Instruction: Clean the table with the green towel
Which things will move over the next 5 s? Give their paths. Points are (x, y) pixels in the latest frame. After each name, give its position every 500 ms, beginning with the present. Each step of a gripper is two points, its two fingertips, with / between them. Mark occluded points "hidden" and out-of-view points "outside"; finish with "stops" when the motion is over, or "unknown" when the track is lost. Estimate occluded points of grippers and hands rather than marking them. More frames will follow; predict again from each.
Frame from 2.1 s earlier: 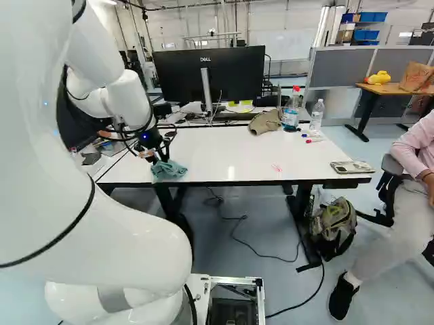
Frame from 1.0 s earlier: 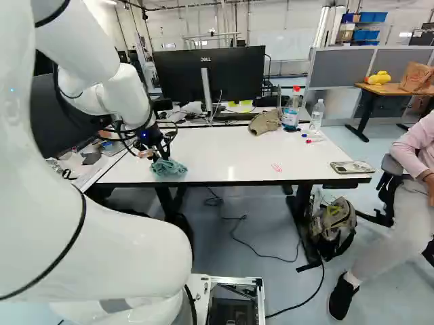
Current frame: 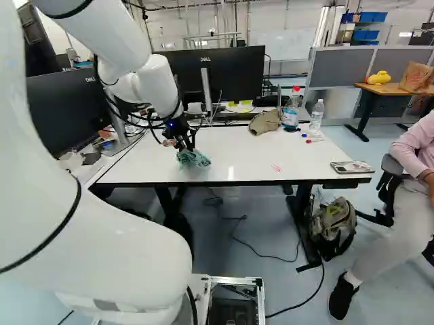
green towel: (193, 158) (194, 161) (195, 167) (195, 167) (197, 169) (204, 167) (214, 161) (212, 159) (206, 158) (200, 158) (194, 163)
robot's right gripper: (192, 157)/(195, 157) (193, 161)/(197, 161) (194, 167)/(198, 167) (194, 167)/(197, 167) (194, 170)/(198, 169) (205, 168)/(208, 168) (215, 163)/(218, 163) (216, 156)/(219, 157) (208, 155)/(210, 155) (198, 158)/(201, 158) (192, 164)/(195, 164)

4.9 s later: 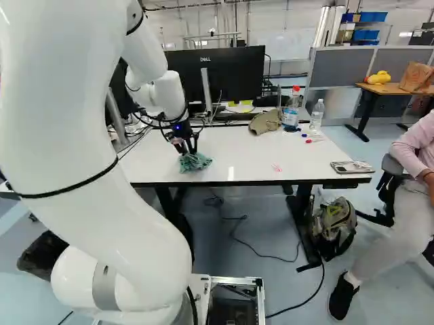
green towel: (195, 162) (193, 169) (191, 169) (184, 164) (172, 162) (162, 165) (163, 165) (168, 160) (179, 155) (192, 153) (204, 152)
robot's right gripper: (193, 163)/(196, 163) (191, 170)/(194, 170) (192, 170)/(195, 170) (183, 162)/(186, 162) (171, 162)/(174, 161) (161, 165)/(165, 164) (161, 165)/(165, 164) (168, 159)/(171, 159) (178, 151)/(182, 151) (191, 150)/(194, 150) (203, 150)/(207, 150)

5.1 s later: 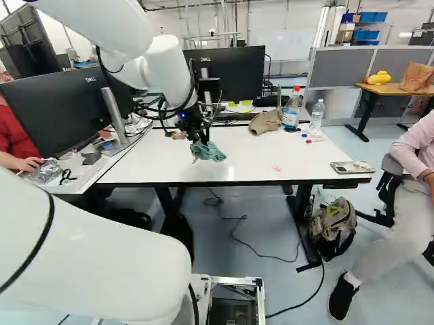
green towel: (207, 152) (220, 152) (233, 152) (245, 152) (259, 151) (268, 149) (272, 148) (272, 150) (271, 157) (270, 163) (270, 167)
robot's right gripper: (206, 150)/(209, 150) (218, 150)/(222, 151) (231, 150)/(235, 151) (244, 150)/(248, 151) (257, 150)/(261, 151) (269, 148)/(273, 149) (271, 146)/(275, 147) (271, 148)/(275, 149) (270, 156)/(273, 157) (269, 163)/(272, 164) (268, 170)/(271, 172)

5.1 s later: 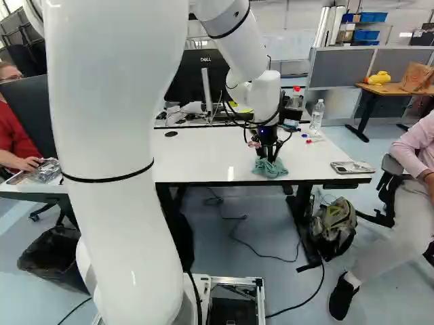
green towel: (270, 168) (276, 169) (283, 169) (290, 170) (283, 166) (276, 161) (273, 167) (283, 169) (291, 166) (287, 161) (282, 160)
robot's right gripper: (268, 170)/(271, 172) (268, 172)/(272, 173) (278, 176)/(281, 177) (288, 172)/(292, 174) (284, 165)/(288, 167) (273, 164)/(277, 165) (270, 170)/(274, 171) (282, 171)/(285, 173) (292, 169)/(295, 170) (286, 163)/(289, 164) (275, 163)/(278, 165)

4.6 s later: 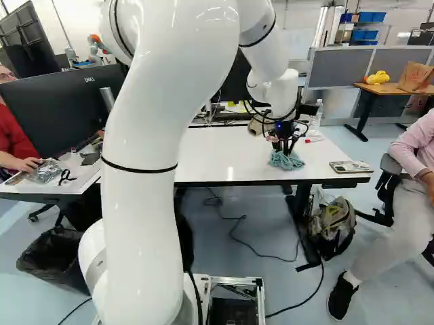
green towel: (285, 160) (281, 160) (277, 160) (273, 160) (261, 157) (250, 155) (239, 154) (239, 154) (239, 150) (233, 139) (222, 135)
robot's right gripper: (283, 162)/(287, 164) (273, 164)/(276, 165) (271, 166)/(274, 167) (271, 160)/(274, 161) (260, 151)/(263, 152) (248, 151)/(252, 152) (238, 153)/(241, 153) (238, 153)/(241, 153) (238, 149)/(241, 150) (232, 138)/(235, 139) (221, 135)/(224, 135)

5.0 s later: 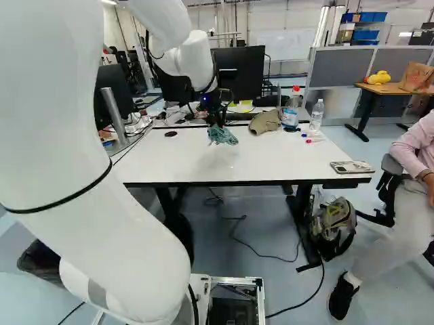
green towel: (222, 135) (210, 136) (199, 138) (187, 139) (174, 141) (166, 144) (166, 157) (167, 167) stops
robot's right gripper: (221, 135)/(224, 135) (210, 135)/(213, 135) (198, 136)/(201, 136) (186, 138)/(189, 138) (174, 140)/(177, 140) (164, 142)/(167, 141) (156, 142)/(171, 140) (147, 141)/(178, 136) (157, 140)/(188, 136) (169, 138)/(200, 136) (181, 137)/(211, 136)

